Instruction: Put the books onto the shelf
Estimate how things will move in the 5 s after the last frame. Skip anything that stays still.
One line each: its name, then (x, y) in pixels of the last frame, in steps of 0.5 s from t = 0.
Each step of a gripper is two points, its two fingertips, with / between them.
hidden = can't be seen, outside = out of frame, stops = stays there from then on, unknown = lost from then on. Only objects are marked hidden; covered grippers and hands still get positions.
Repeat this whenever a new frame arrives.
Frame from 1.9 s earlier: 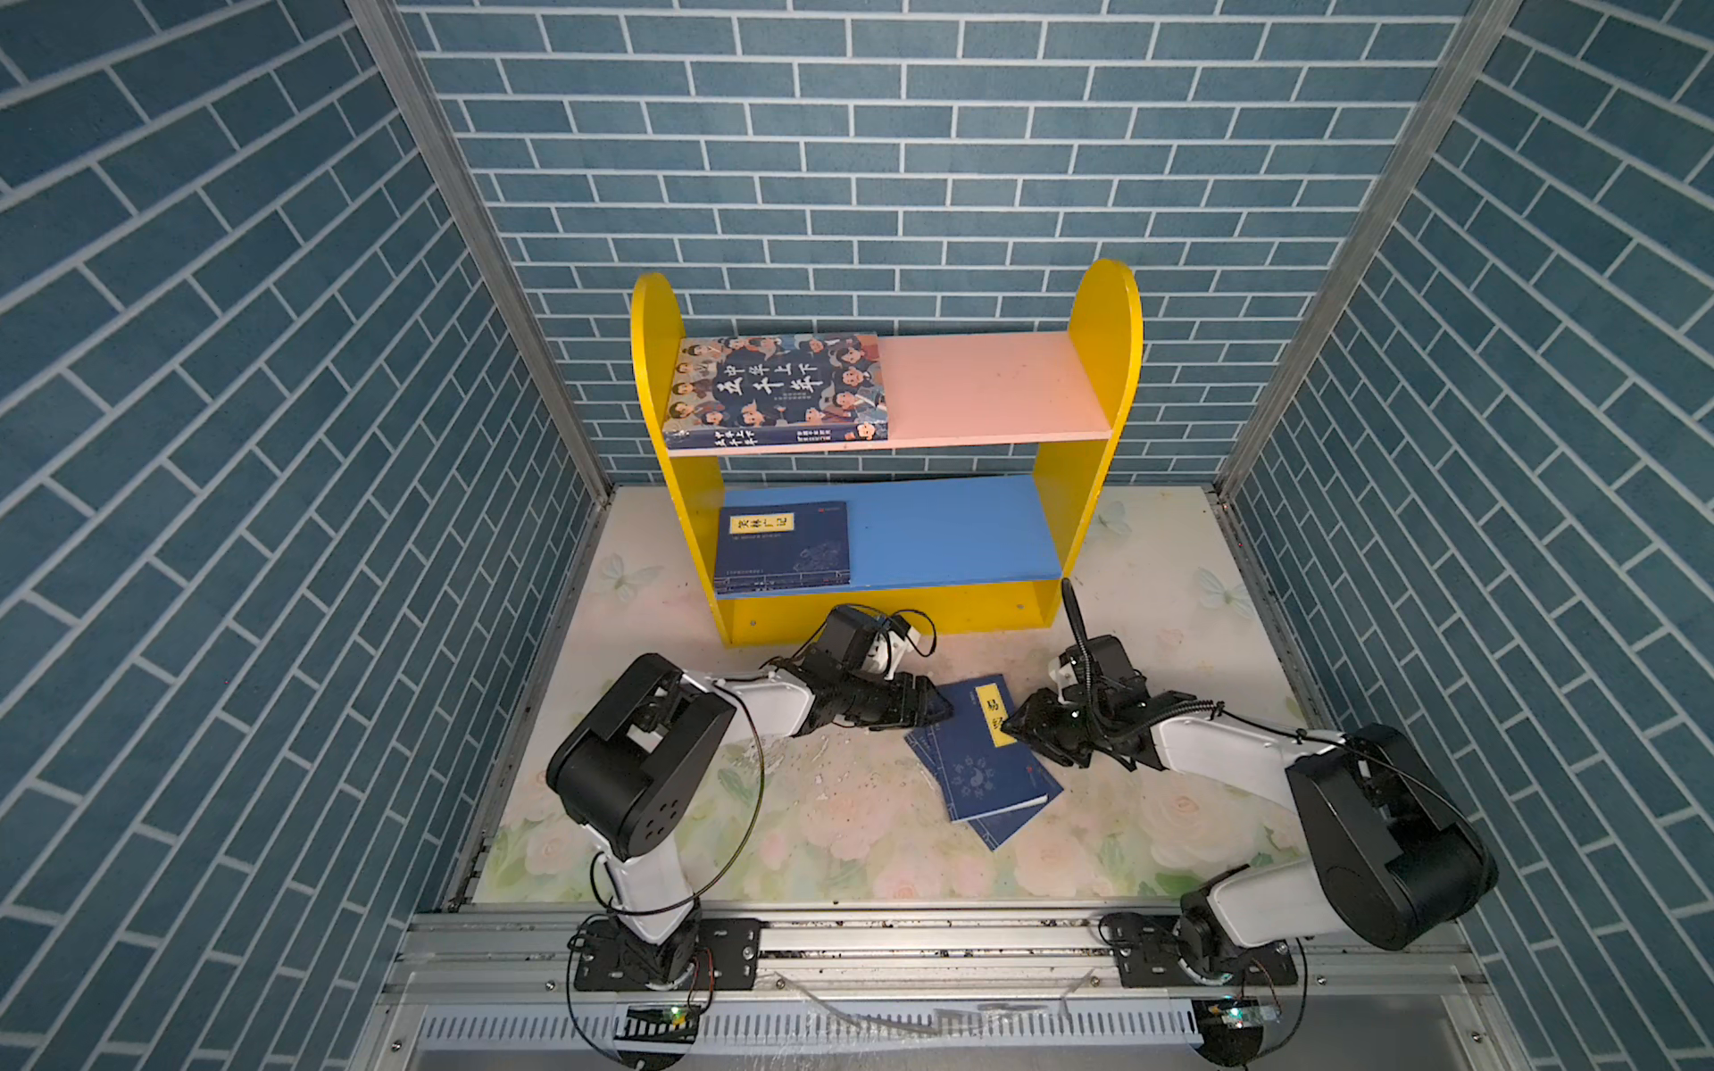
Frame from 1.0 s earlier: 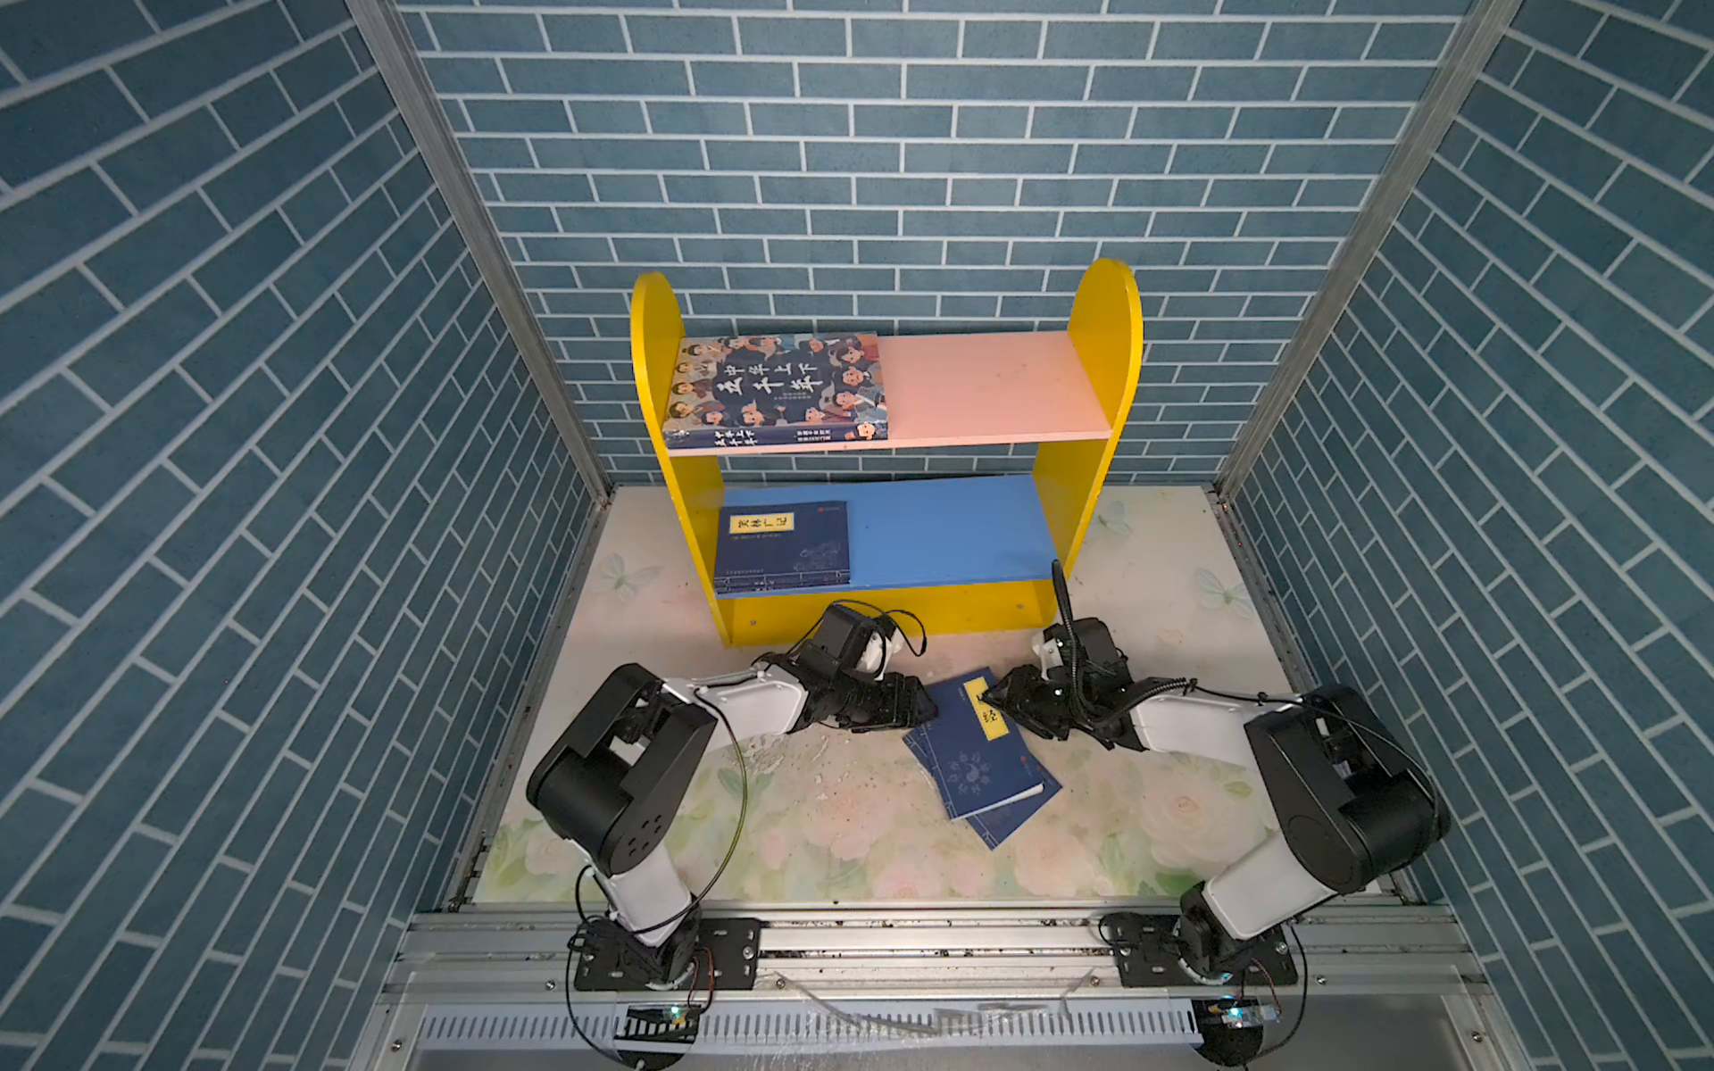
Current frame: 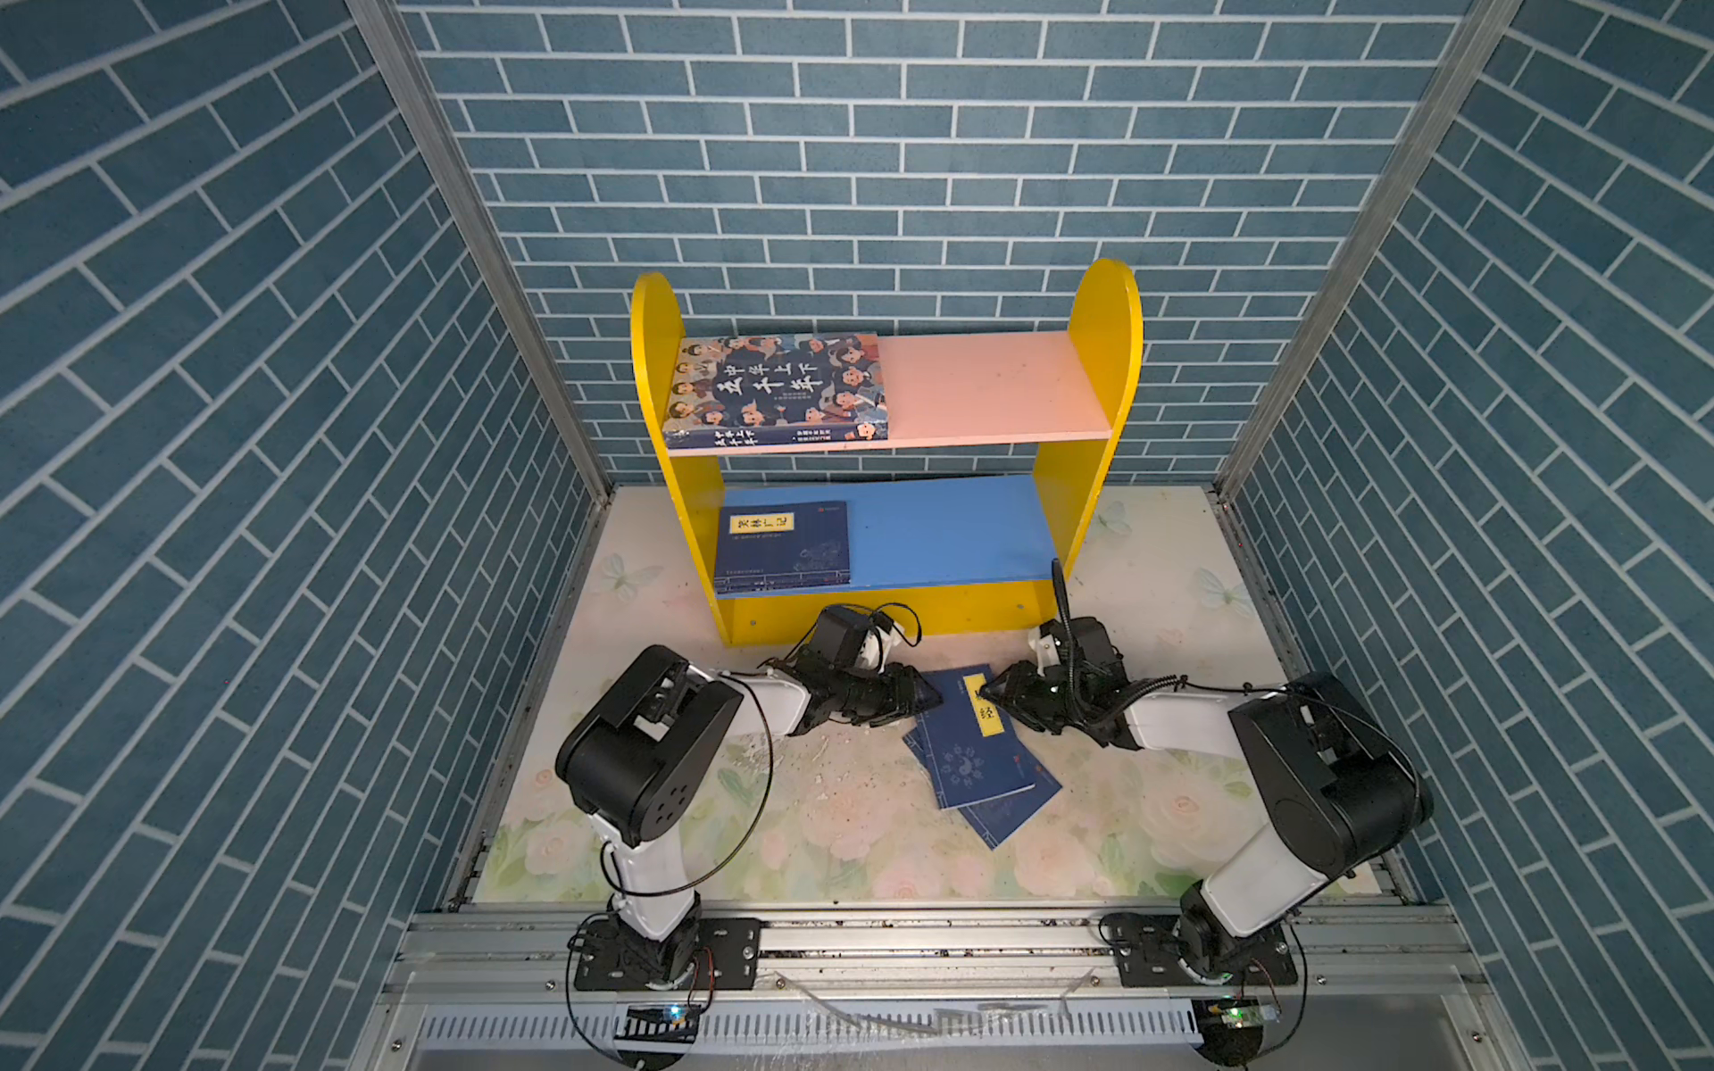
navy book with two-character yellow label: (975, 736) (975, 735) (975, 734) (971, 732) (961, 725) (953, 692) (923, 613) (884, 567) (872, 565) (857, 565) (840, 561)
robot's left gripper: (921, 707)/(942, 700) (926, 703)/(945, 694) (931, 703)/(943, 696) (937, 703)/(941, 701) (930, 694)/(935, 693) (918, 647)/(922, 646) (875, 577)/(878, 574) (834, 547)/(836, 543) (824, 549)/(826, 544) (808, 555)/(810, 550) (793, 590)/(798, 571)
robot's right gripper: (980, 694)/(995, 704) (980, 693)/(994, 704) (979, 693)/(993, 704) (976, 694)/(994, 707) (1018, 661)/(1042, 679) (1061, 659)/(1079, 684) (1023, 630)/(1032, 656) (945, 626)/(959, 649) (903, 598)/(913, 620) (891, 582)/(894, 590) (882, 564)/(883, 567)

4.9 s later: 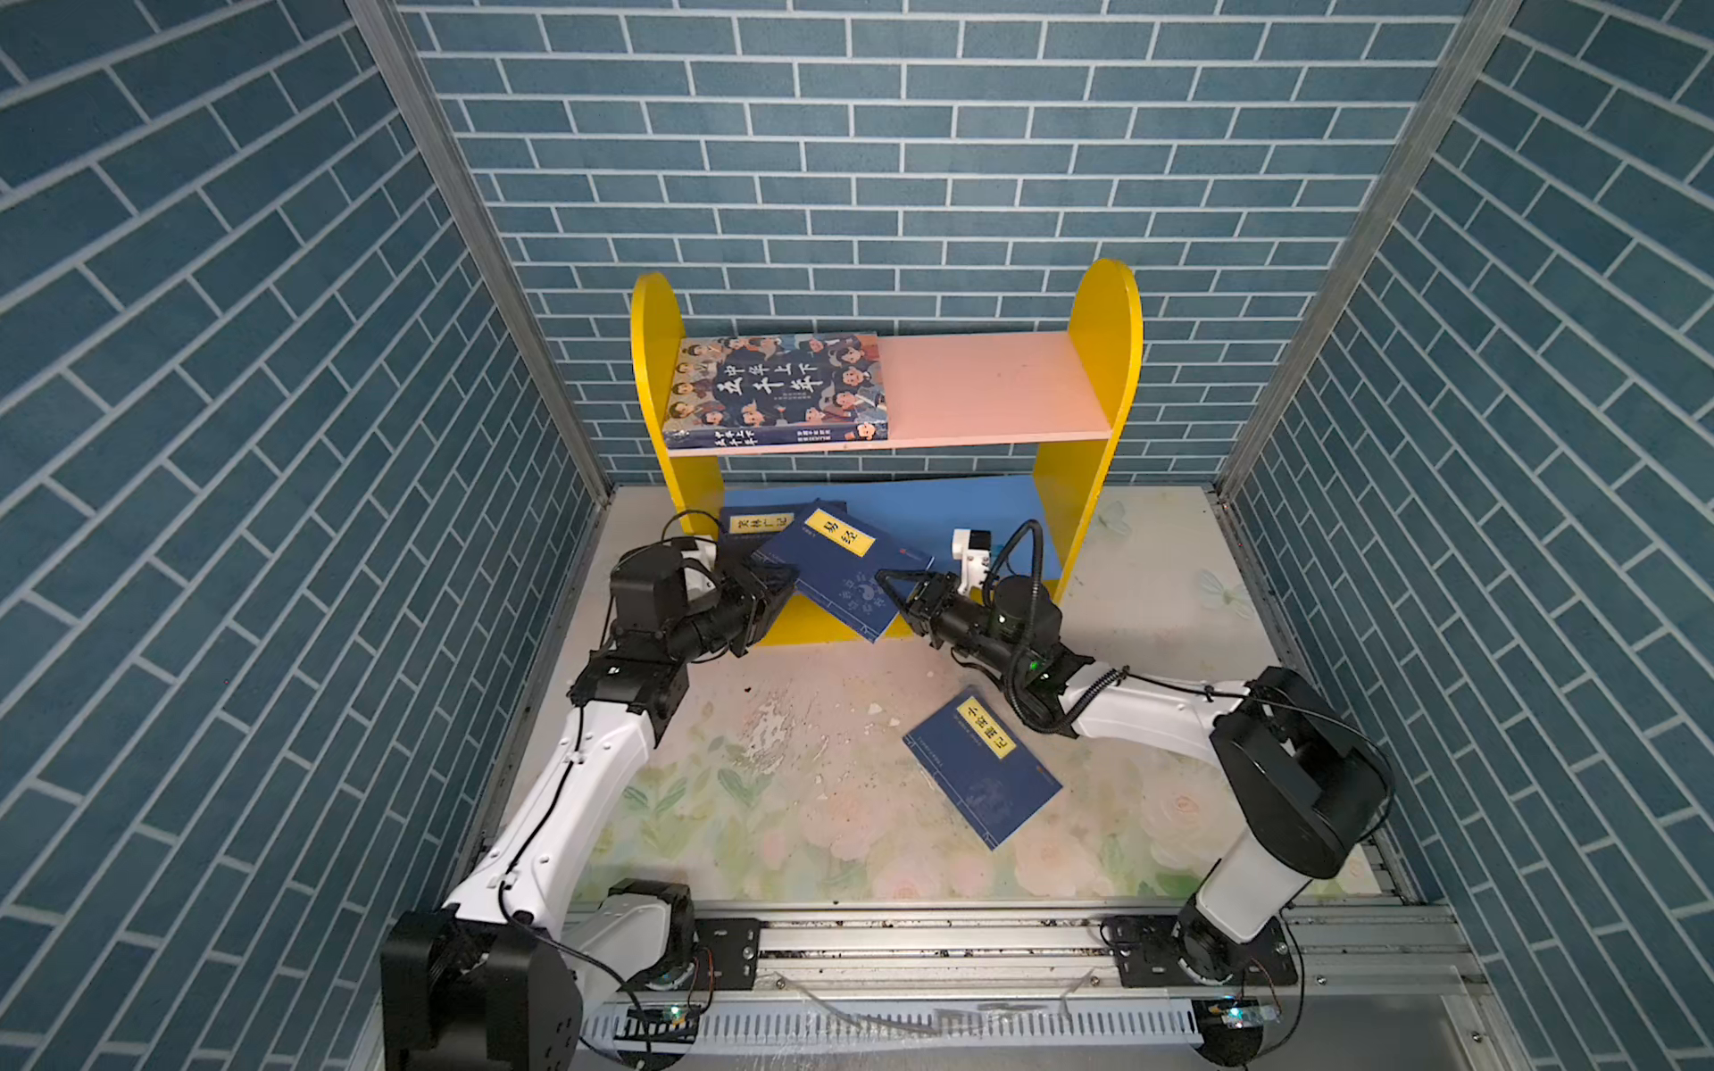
navy book with two-character yellow label: (844, 568) (825, 533) (811, 541) (812, 541) (814, 549) (815, 544) (817, 533) stops
robot's left gripper: (793, 585)/(797, 571) (794, 595)/(801, 571) (801, 578)/(809, 551) (806, 559)/(808, 545) (803, 574)/(806, 545) (800, 589)/(806, 556) (809, 580)/(814, 547) (809, 574)/(813, 540) (810, 575)/(815, 537) (795, 583)/(801, 545) (779, 586)/(785, 547)
robot's right gripper: (880, 574)/(881, 576) (864, 531)/(865, 534) (849, 539)/(850, 541) (848, 529)/(849, 532) (850, 551)/(850, 554) (856, 539)/(856, 542) stops

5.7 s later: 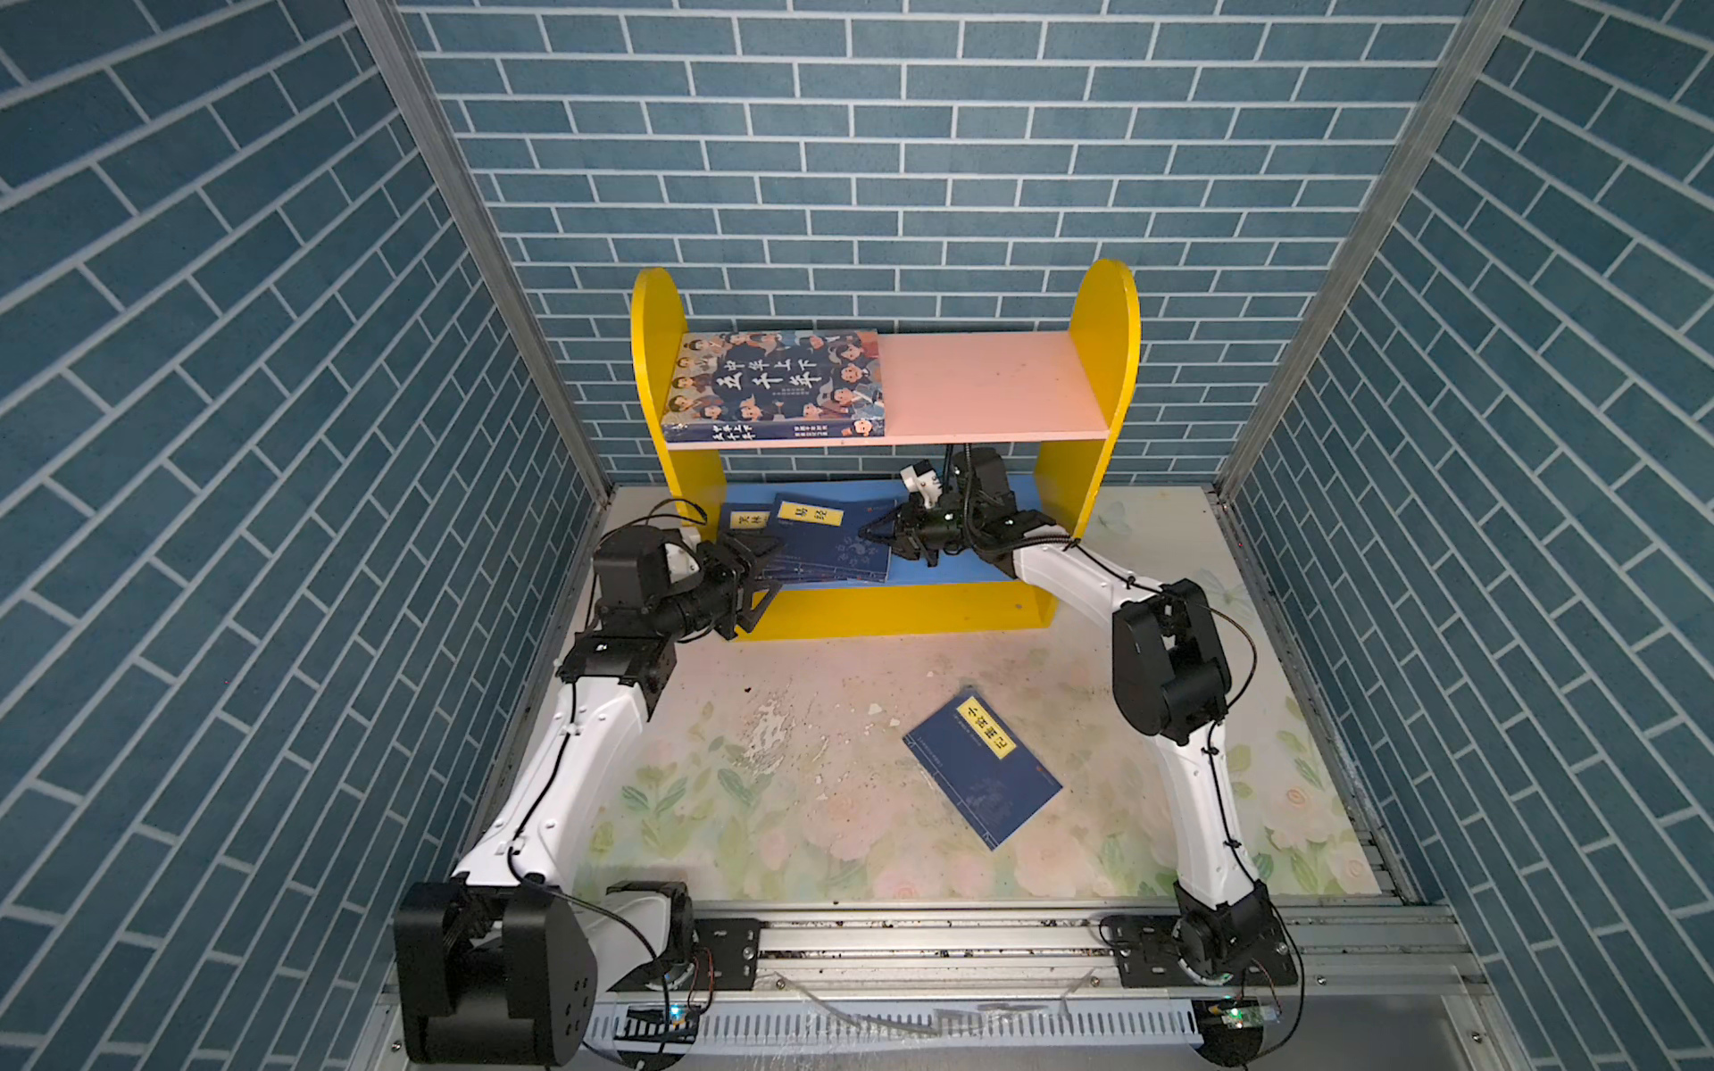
navy book with two-character yellow label: (828, 538) (825, 533) (827, 533) (826, 533) (821, 532) (811, 530) (802, 530) (795, 530) stops

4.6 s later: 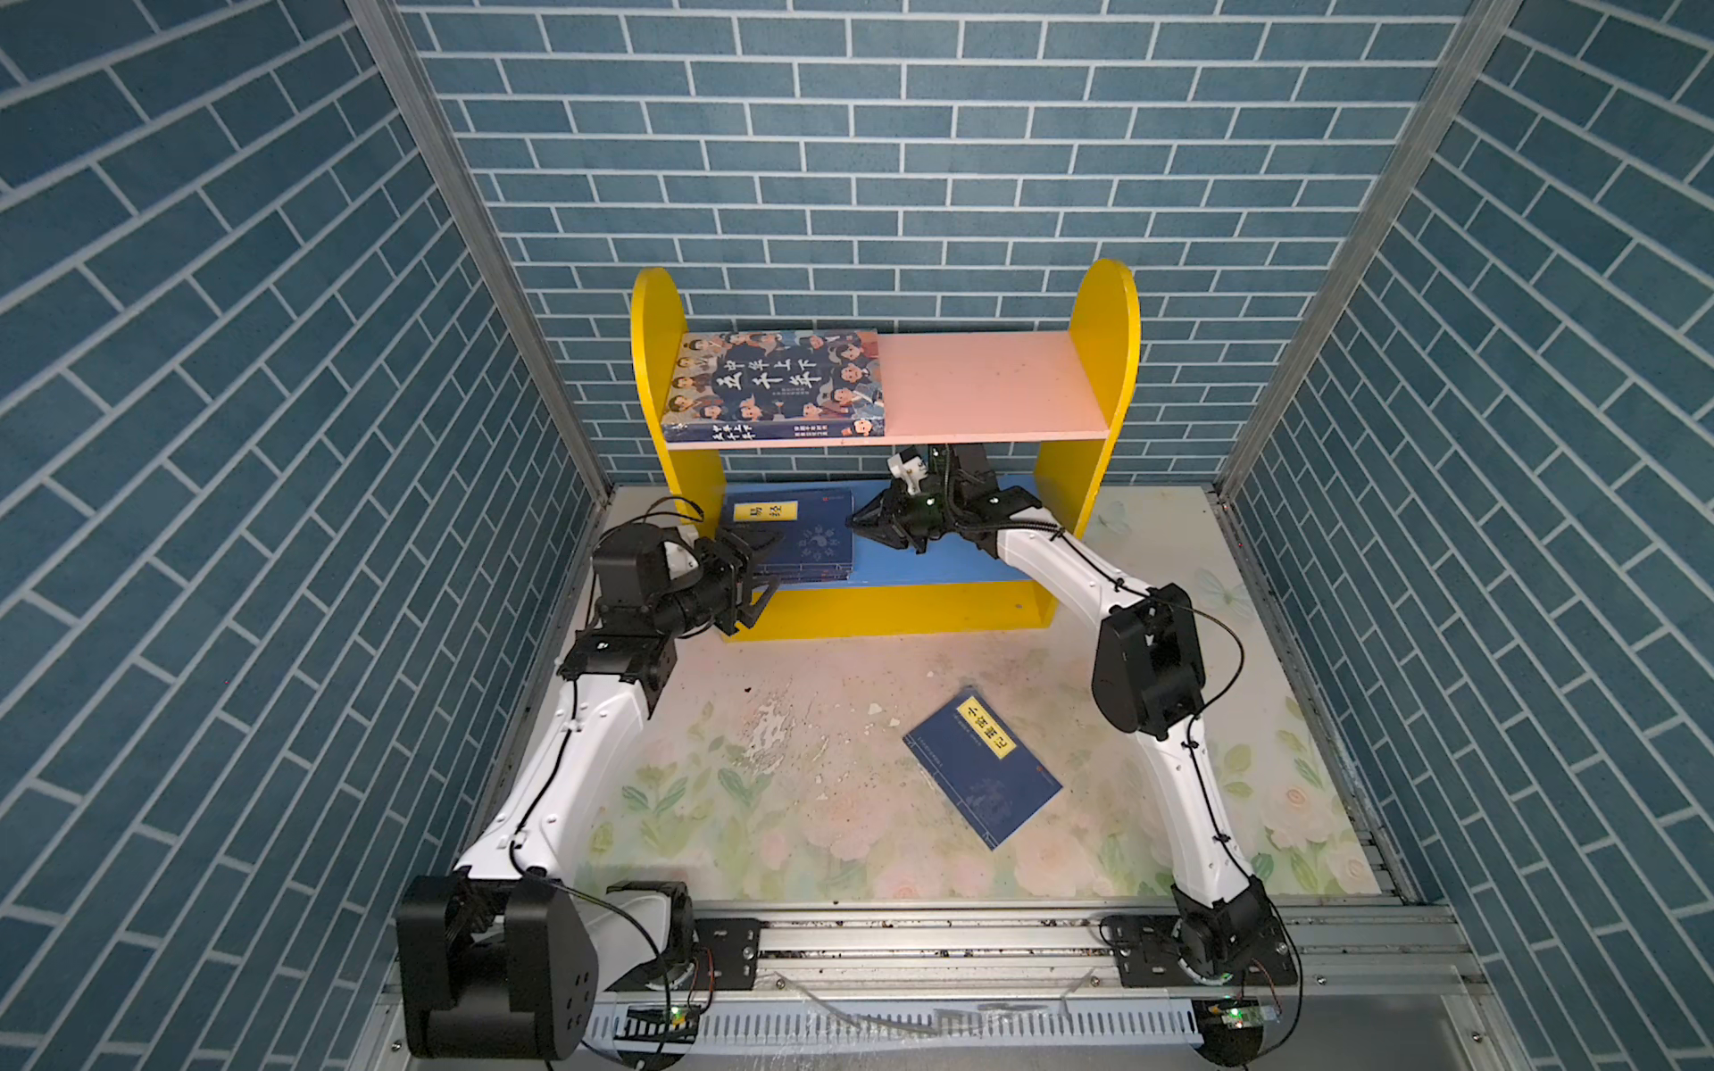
robot's left gripper: (778, 575)/(781, 534) (777, 574)/(780, 533) (776, 574)/(779, 533) (776, 574)/(779, 533) (775, 574)/(778, 532) (767, 575)/(772, 525) (770, 661)/(787, 614) (800, 707)/(826, 665) (854, 696)/(893, 688) (890, 704)/(930, 708) (891, 720)/(931, 713)
robot's right gripper: (843, 523)/(849, 529) (842, 523)/(849, 530) (837, 524)/(844, 532) (835, 521)/(842, 529) (833, 520)/(842, 529) (862, 520)/(876, 533) (914, 586)/(931, 599) (988, 734)/(1009, 744) (1037, 781)/(1062, 802) (1033, 799)/(1058, 824) (1042, 764)/(1067, 790)

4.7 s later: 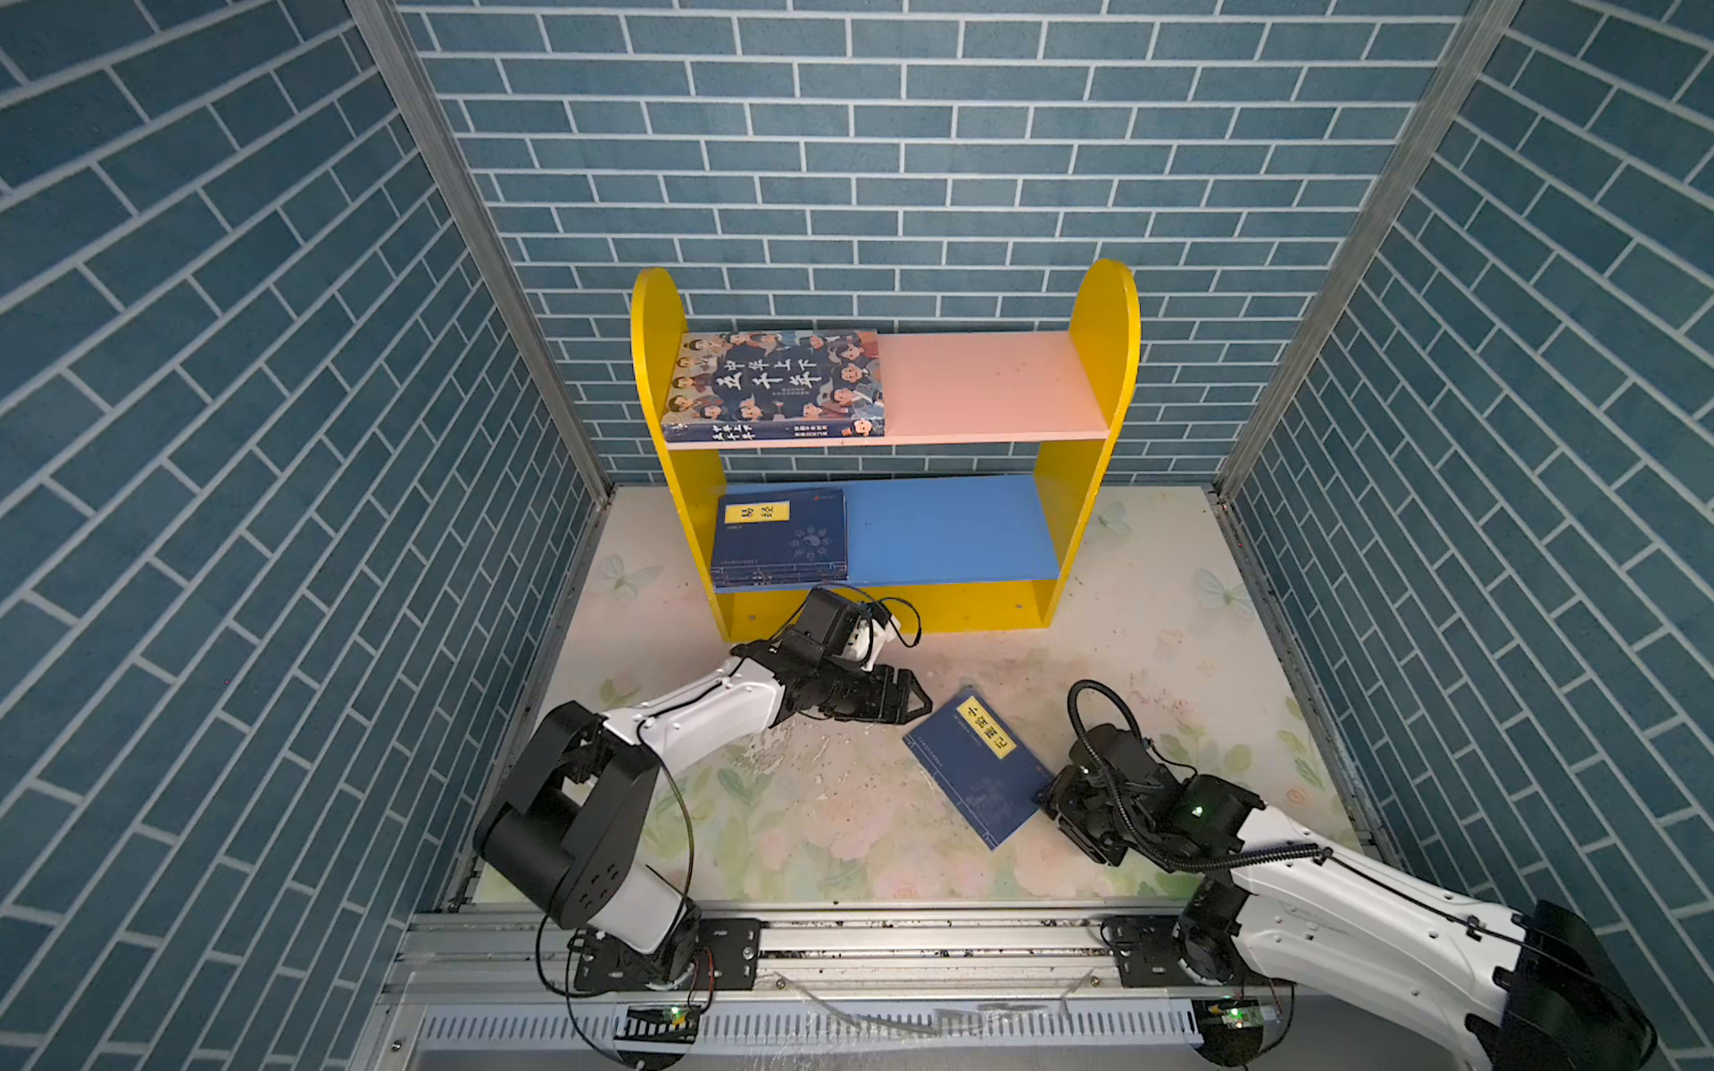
robot's left gripper: (890, 707)/(930, 708) (879, 764)/(921, 750) (873, 785)/(917, 764) (889, 786)/(934, 768) (898, 784)/(942, 767) (908, 776)/(951, 761) (921, 764)/(962, 748) (907, 771)/(952, 757) (917, 765)/(958, 751) (911, 768)/(953, 752) (908, 771)/(942, 757)
robot's right gripper: (1035, 799)/(1061, 825) (1043, 742)/(1069, 765) (1030, 719)/(1057, 739) (1026, 724)/(1053, 743) (1019, 727)/(1045, 745) (1009, 723)/(1033, 742) (994, 746)/(1019, 763) (995, 740)/(1022, 759) (979, 734)/(1004, 751) stops

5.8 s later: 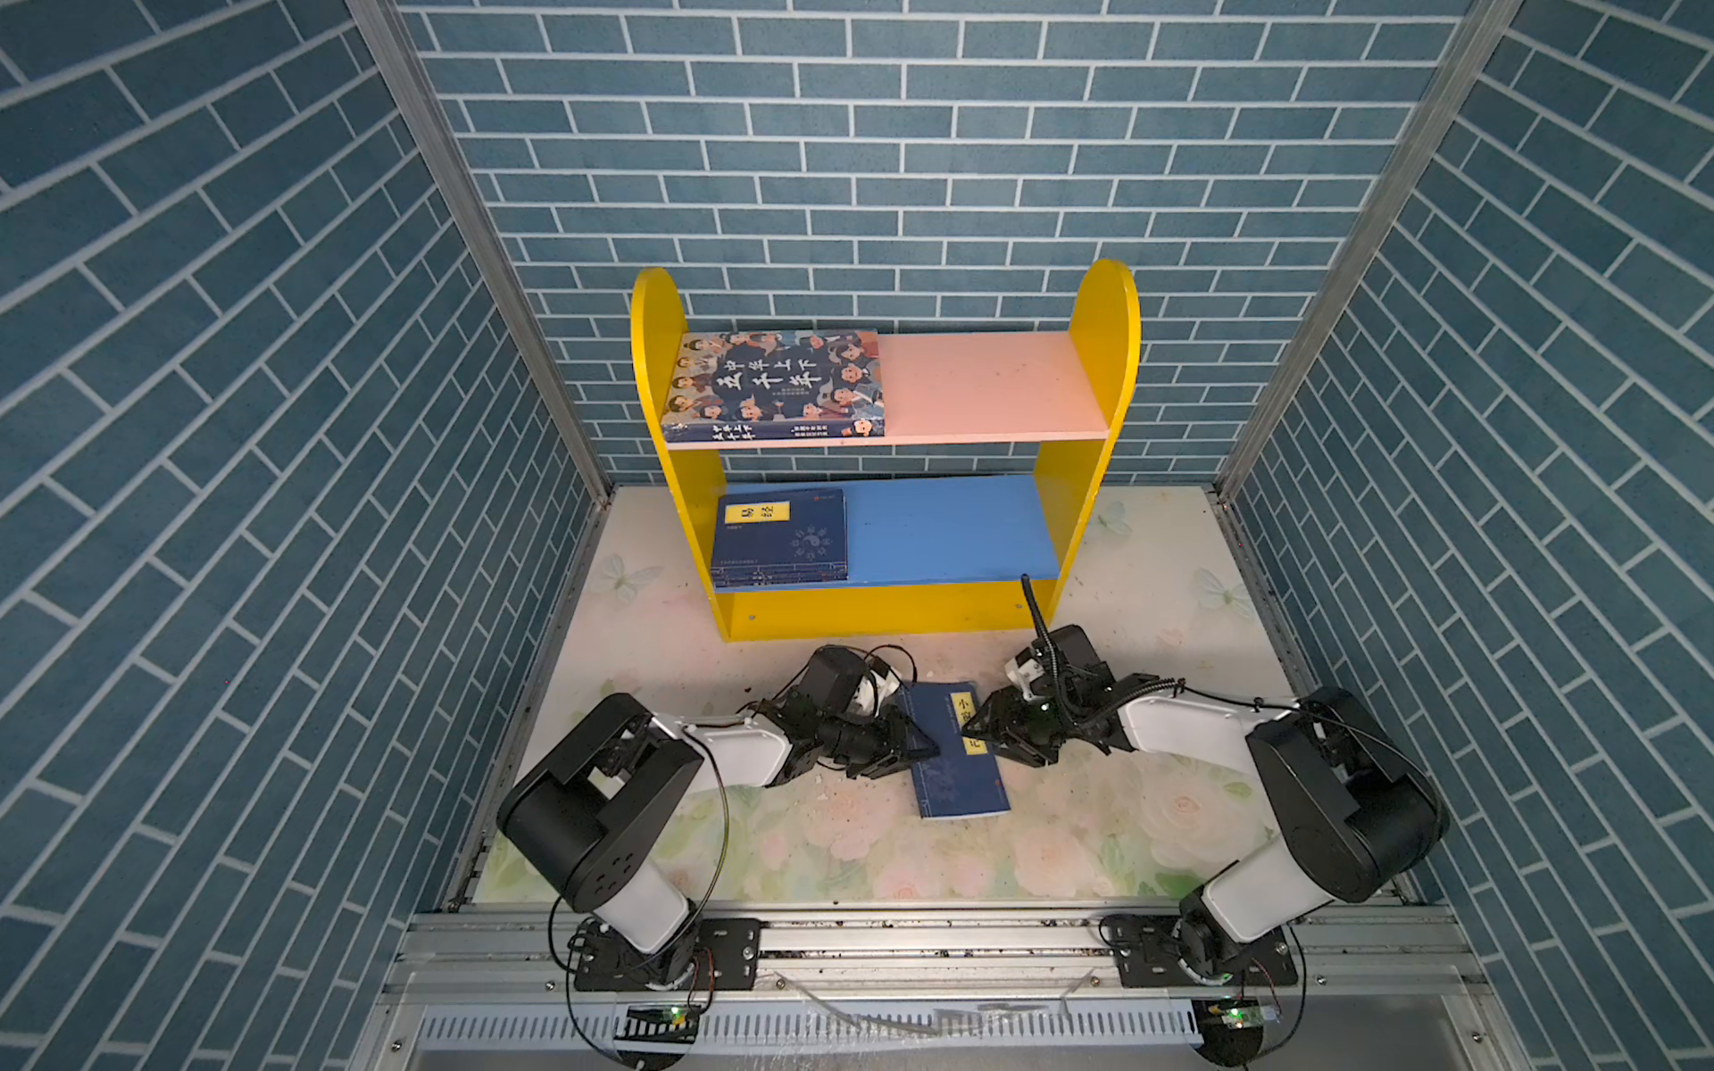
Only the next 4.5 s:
navy book with four-character yellow label: (951, 750) (957, 745) (969, 693) (946, 614) (910, 568) (895, 559) (882, 555) (878, 555) (877, 544) (850, 530)
robot's left gripper: (925, 760)/(939, 753) (929, 758)/(933, 756) (946, 721)/(949, 720) (924, 615)/(927, 614) (894, 584)/(896, 581) (876, 576)/(877, 572) (866, 572)/(867, 568) (854, 585)/(855, 581) (829, 601)/(838, 571) (813, 602)/(821, 570)
robot's right gripper: (962, 734)/(987, 751) (975, 731)/(1002, 749) (1047, 686)/(1075, 710) (1030, 653)/(1052, 676) (942, 646)/(963, 662) (919, 615)/(937, 632) (922, 585)/(932, 600) (917, 579)/(918, 581) (919, 547)/(920, 550) (889, 526)/(890, 529)

